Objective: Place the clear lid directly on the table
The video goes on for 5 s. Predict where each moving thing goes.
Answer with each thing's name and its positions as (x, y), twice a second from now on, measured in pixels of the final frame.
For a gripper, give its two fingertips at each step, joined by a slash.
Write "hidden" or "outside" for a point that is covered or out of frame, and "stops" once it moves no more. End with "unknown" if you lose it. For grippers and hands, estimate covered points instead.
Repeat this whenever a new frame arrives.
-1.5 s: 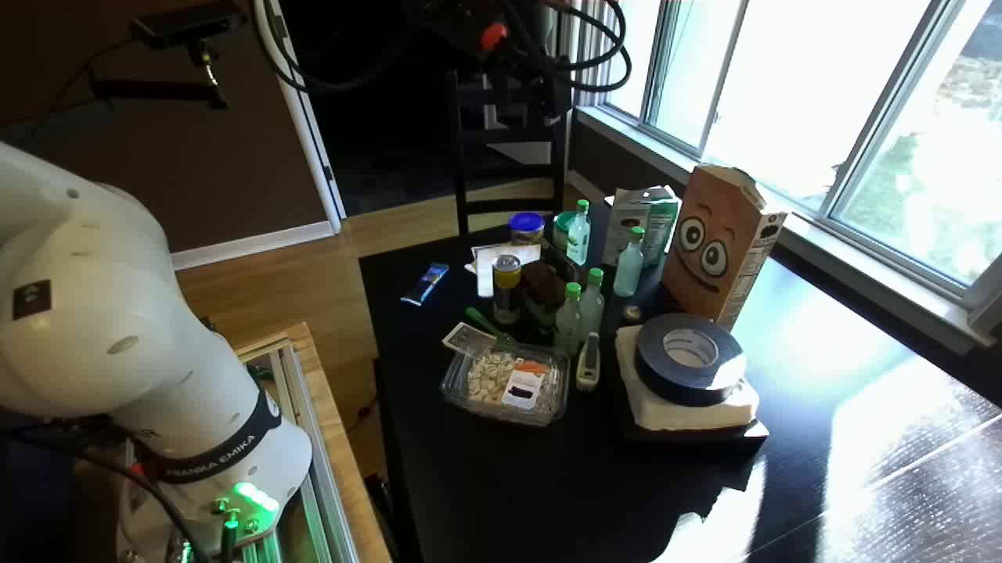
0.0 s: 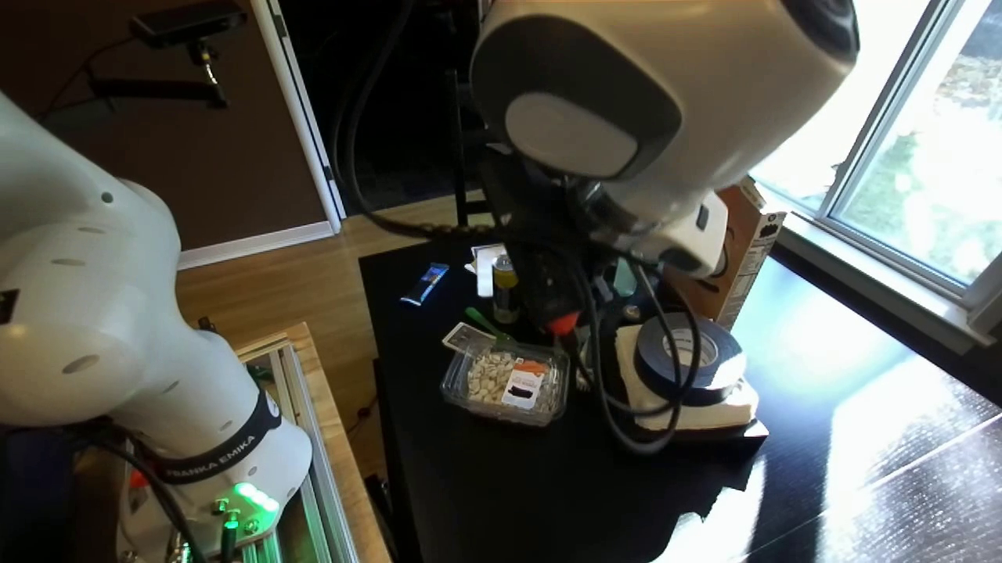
clear plastic lid with label: (506, 378) (506, 378) (506, 378) (506, 378) (506, 378) (507, 374) (509, 367) (511, 360) (543, 352) (601, 360) (632, 397)
gripper: (559, 312)/(532, 248) (545, 335)/(518, 267) (522, 396)/(503, 330) (492, 427)/(481, 365) (493, 440)/(485, 382) (495, 430)/(491, 403) (503, 419)/(502, 418) (508, 402)/(508, 401) (543, 383)/(543, 383) (594, 395)/(595, 394) (639, 442)/(639, 441)

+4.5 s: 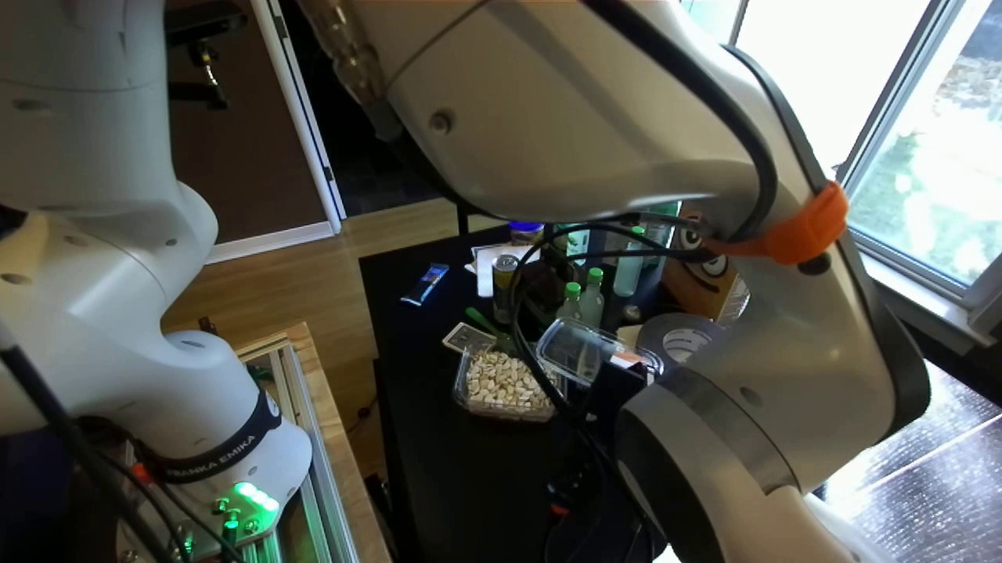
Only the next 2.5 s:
clear plastic lid with label: (598, 357) (632, 397) hidden (636, 504) stops
gripper: (591, 393)/(591, 392) (637, 438)/(637, 437) (666, 501)/(666, 500) (673, 531)/(673, 531) (669, 550)/(673, 529) (699, 503)/(699, 441)

